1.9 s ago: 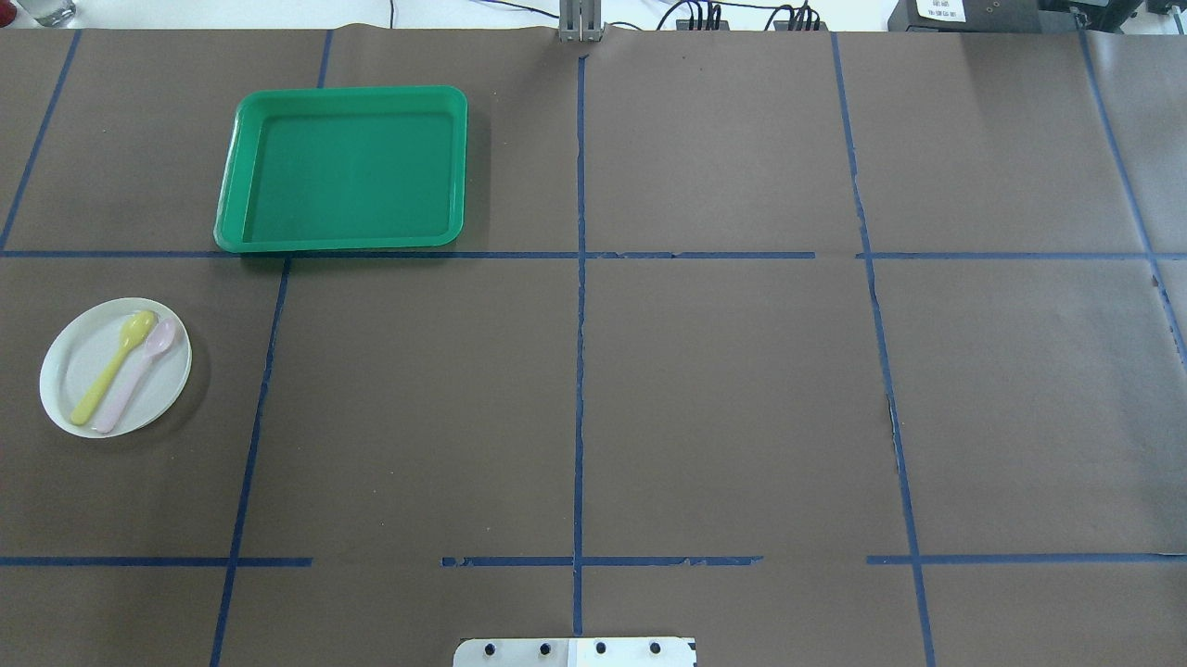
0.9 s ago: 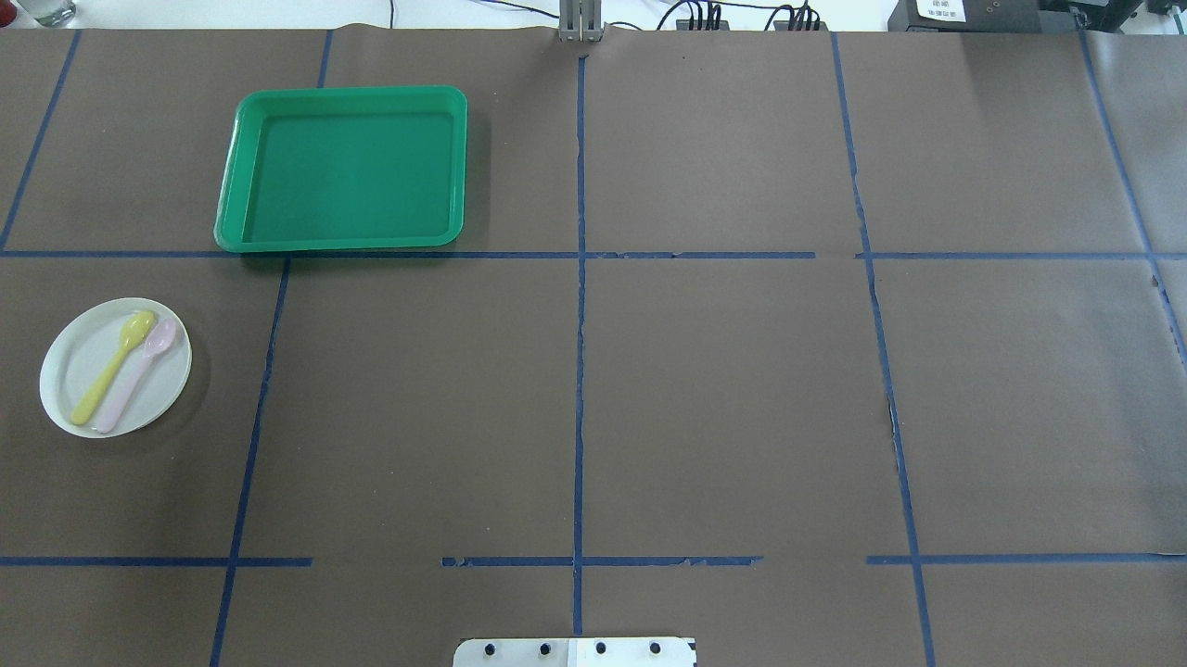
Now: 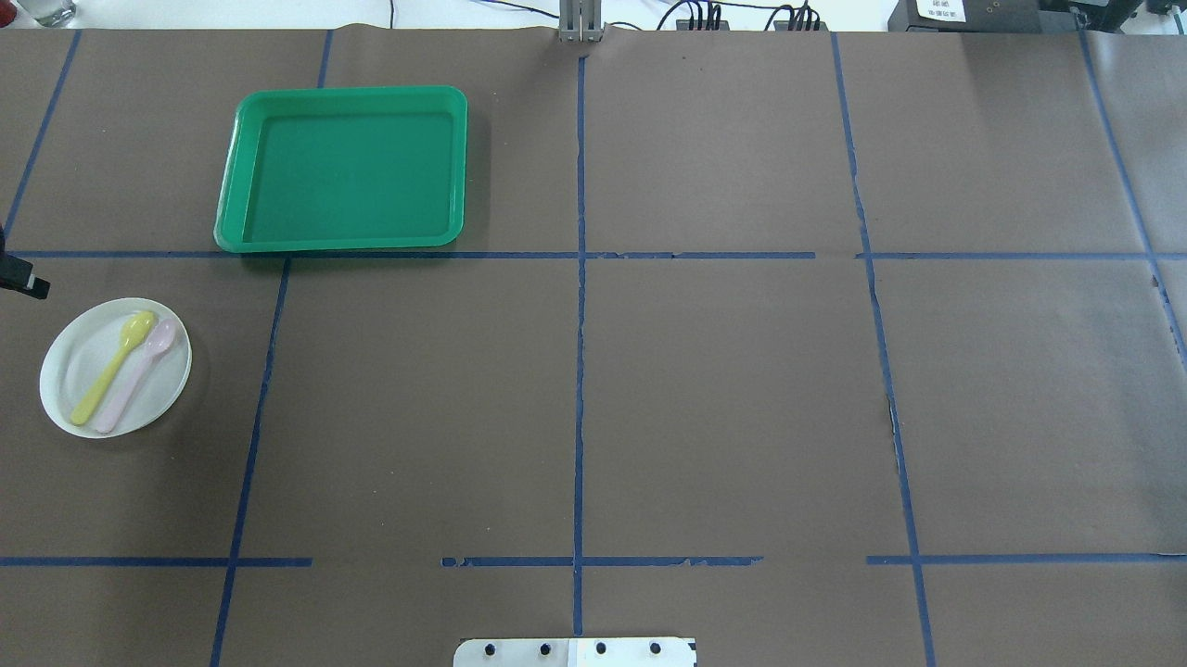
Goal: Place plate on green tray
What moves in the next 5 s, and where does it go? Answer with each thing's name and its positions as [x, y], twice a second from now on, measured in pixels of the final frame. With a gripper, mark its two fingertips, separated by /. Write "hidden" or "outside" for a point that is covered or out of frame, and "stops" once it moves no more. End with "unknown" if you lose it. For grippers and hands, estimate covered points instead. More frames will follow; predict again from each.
white plate: [115, 367] [115, 367] [115, 367] [115, 367] [115, 367] [114, 367] [115, 368] [120, 370] [108, 361] [86, 355] [133, 261]
yellow spoon: [115, 363] [115, 363] [115, 363] [115, 363] [115, 363] [114, 363] [114, 365] [116, 370] [106, 359] [88, 355] [133, 262]
pink spoon: [137, 372] [137, 372] [137, 372] [137, 372] [137, 372] [137, 372] [138, 372] [145, 371] [139, 361] [118, 353] [165, 257]
robot's left gripper: outside/[42, 290] [12, 314]/[74, 316] [32, 330]/[92, 334] [41, 331]/[94, 335] [44, 334]/[94, 338] [51, 340]/[101, 345] [69, 347]/[90, 350] [67, 361]/[71, 362] [47, 349]/[49, 349] [31, 350]/[32, 350] [42, 273]/[43, 273]

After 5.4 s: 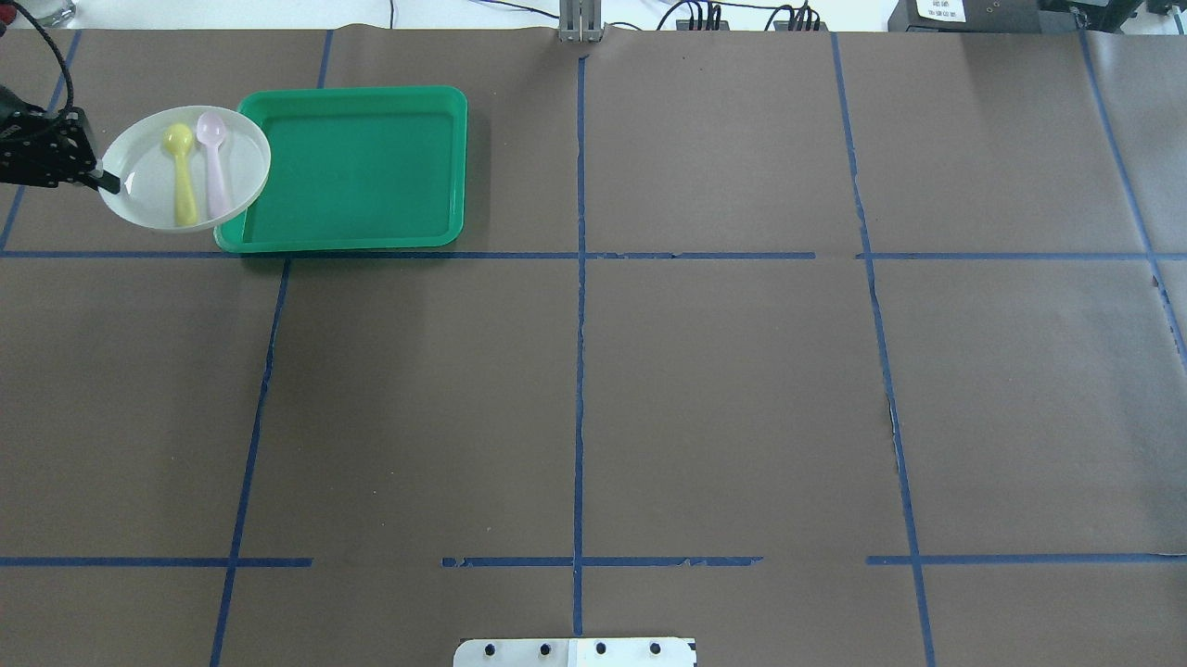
white plate: [184, 169] [256, 138] [317, 140] [341, 159] [347, 168] stops
yellow spoon: [182, 170] [255, 140] [313, 143] [339, 162] [345, 170] stops
pink spoon: [215, 161] [277, 127] [332, 128] [356, 148] [363, 157] stops
robot's left gripper: [115, 190]/[117, 189] [202, 173]/[203, 171] [270, 181]/[272, 180] [293, 199]/[295, 197] [275, 210]/[302, 179] [224, 168]/[270, 128] [122, 106]/[187, 95] [4, 77]/[74, 103] outside outside outside

